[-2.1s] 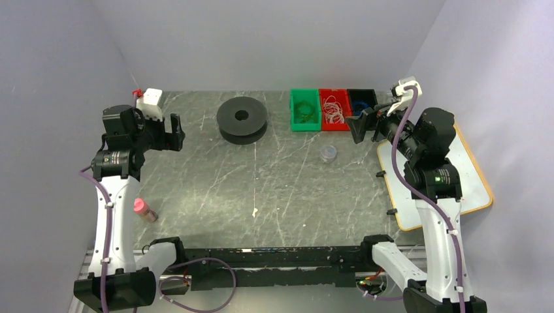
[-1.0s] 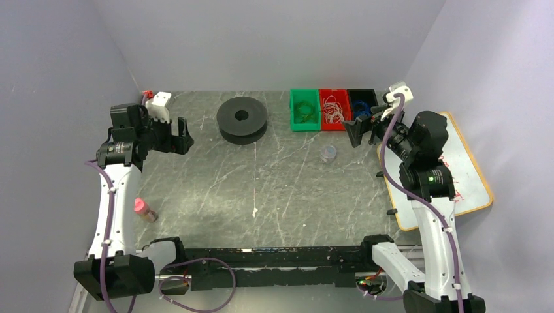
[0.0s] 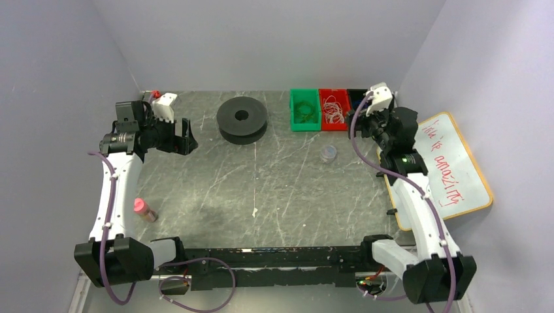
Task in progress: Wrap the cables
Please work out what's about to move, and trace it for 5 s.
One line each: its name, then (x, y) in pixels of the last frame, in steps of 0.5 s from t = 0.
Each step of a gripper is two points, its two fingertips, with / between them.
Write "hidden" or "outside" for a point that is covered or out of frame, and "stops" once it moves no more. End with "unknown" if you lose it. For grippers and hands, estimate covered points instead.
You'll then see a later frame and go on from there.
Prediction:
thin white cable: (333, 110) (333, 110) (333, 110) (333, 110) (333, 110) (333, 110) (333, 110) (333, 110) (333, 108) (328, 103) (312, 123)
robot's left gripper: (175, 140)/(197, 145) (176, 141)/(198, 145) (176, 142)/(198, 147) (176, 143)/(198, 148) (177, 144)/(198, 148) (177, 144)/(198, 149) (177, 144)/(198, 149) (177, 144)/(198, 149) (177, 144)/(199, 149) (210, 112)/(229, 126) (269, 113)/(283, 128)
robot's right gripper: (346, 118)/(370, 108) (343, 121)/(368, 112) (338, 102)/(362, 99) (331, 95)/(348, 99) (331, 89)/(344, 94) (326, 98)/(338, 102) (327, 97)/(336, 101) (330, 102)/(332, 103) (336, 93)/(336, 93) (330, 79)/(330, 79) (307, 115)/(307, 115)

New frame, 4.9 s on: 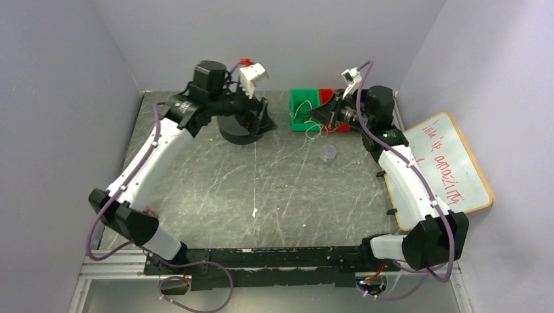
thin white cable: (313, 122) (307, 125) (299, 125) (291, 126) (283, 126) (275, 127) (267, 127) (259, 128) (251, 128) (243, 129) (240, 131)
robot's left gripper: (261, 109)/(275, 126) (279, 120)/(295, 129) (283, 119)/(296, 124) (286, 120)/(292, 122) (282, 117)/(282, 117) (253, 98)/(253, 98) (167, 85)/(167, 85) (162, 106)/(162, 106) (167, 111)/(167, 111) stops
robot's right gripper: (308, 112)/(308, 112) (305, 117)/(305, 117) (304, 117)/(304, 117) (303, 118)/(303, 118) (303, 118)/(303, 118) (298, 125)/(311, 115) (311, 113)/(327, 110) (311, 116)/(324, 112) (307, 118)/(318, 111) (307, 114)/(315, 108) (312, 119)/(314, 118)

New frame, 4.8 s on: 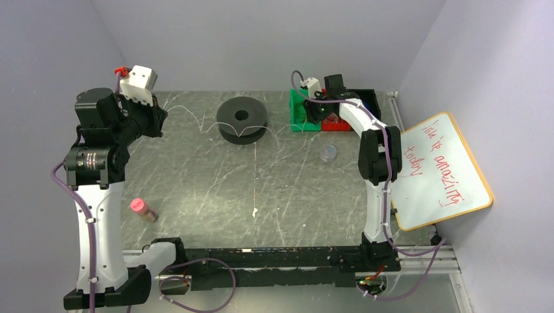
thin white cable: (238, 129) (244, 134) (250, 140) (256, 145) (262, 151) (268, 156) (274, 162) (280, 167) stops
robot's left gripper: (166, 113)/(166, 113) (164, 103)/(164, 103) (148, 71)/(148, 71) (133, 91)/(133, 91) (103, 97)/(103, 97) (164, 110)/(164, 110) (209, 120)/(209, 120) (246, 132)/(246, 132) (252, 133)/(252, 133) stops
robot's right gripper: (308, 120)/(314, 115) (317, 114)/(317, 114) (372, 52)/(372, 52) (334, 113)/(334, 113) (294, 148)/(304, 136) (307, 142)/(321, 127) (299, 138)/(309, 124) (287, 136)/(292, 125) (275, 136)/(275, 130) (262, 150)/(259, 145) (258, 146)/(256, 144)

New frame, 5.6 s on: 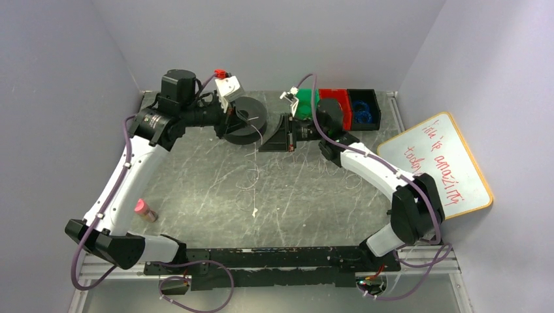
robot's left gripper: (250, 125)/(250, 125) (246, 145)/(246, 145) (245, 153)/(245, 153) (248, 162)/(248, 162) (248, 163)/(248, 163) (247, 145)/(246, 169) (236, 116)/(249, 129) (254, 121)/(261, 122) (270, 135)/(274, 138) (270, 138)/(273, 139) (269, 140)/(269, 140)
robot's right gripper: (259, 149)/(259, 149) (274, 136)/(274, 136) (271, 139)/(271, 134) (262, 166)/(258, 161) (258, 175)/(255, 172) (255, 171)/(255, 171) (282, 134)/(282, 134) (283, 139)/(283, 139) (282, 139)/(282, 139) (282, 139)/(282, 139) (278, 146)/(278, 146)

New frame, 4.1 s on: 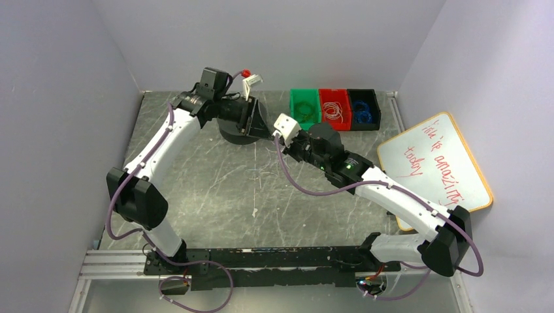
thin white cable: (289, 170) (289, 170) (289, 170) (289, 170) (289, 170) (289, 170) (289, 170) (289, 170) (289, 170) (298, 164) (305, 161)
robot's left gripper: (270, 136)/(274, 138) (270, 138)/(273, 140) (268, 140)/(268, 140) (263, 152)/(263, 152) (261, 149)/(261, 149) (261, 151)/(261, 151) (259, 152)/(259, 152) (257, 154)/(257, 154) (252, 147)/(256, 158) (227, 119)/(244, 138) (228, 125)/(241, 143)
robot's right gripper: (282, 139)/(282, 139) (282, 139)/(282, 139) (277, 147)/(277, 147) (274, 151)/(274, 151) (272, 161)/(274, 153) (266, 158)/(267, 153) (269, 149)/(269, 149) (271, 152)/(271, 152) (276, 153)/(276, 153) (303, 133)/(303, 133) (325, 129)/(325, 129)

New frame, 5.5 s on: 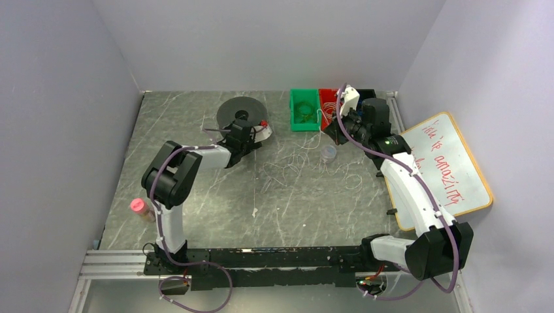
thin white cable: (305, 161) (305, 161) (305, 161) (300, 164) (298, 166) (295, 168) stops
black spool: (241, 119) (240, 112) (244, 120) (249, 130) (244, 136) (239, 142) stops
robot's left gripper: (229, 126)/(240, 143) (229, 123)/(230, 124) (231, 123)/(231, 123) (226, 129)/(226, 129) (219, 140)/(219, 140) (216, 141)/(216, 141) stops
robot's right gripper: (325, 130)/(325, 130) (324, 131)/(324, 131) (324, 131)/(324, 131) (290, 141)/(290, 141) (275, 142)/(275, 142) (274, 145)/(274, 145) (273, 148)/(273, 148) (274, 143)/(274, 143) (270, 141)/(270, 141) (268, 145)/(268, 145) (270, 147)/(270, 147)

